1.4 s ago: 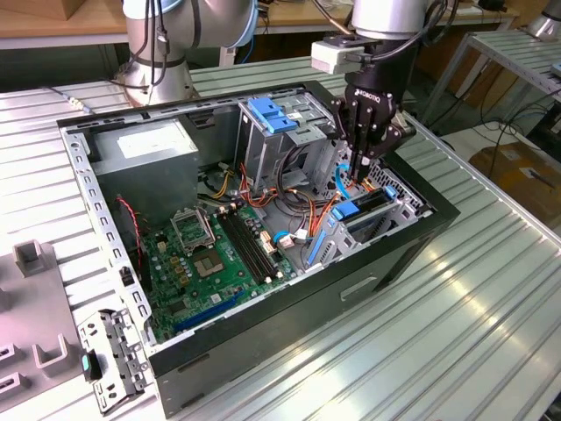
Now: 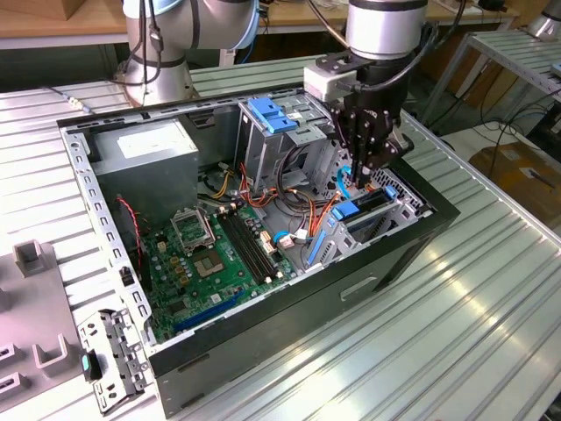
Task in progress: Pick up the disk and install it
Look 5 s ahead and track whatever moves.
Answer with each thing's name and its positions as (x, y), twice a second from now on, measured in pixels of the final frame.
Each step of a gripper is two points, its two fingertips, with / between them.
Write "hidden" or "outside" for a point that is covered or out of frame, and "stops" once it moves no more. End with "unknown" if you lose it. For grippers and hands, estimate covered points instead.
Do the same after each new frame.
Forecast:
gripper: (361, 178)/(364, 180) (364, 186)/(367, 189) stops

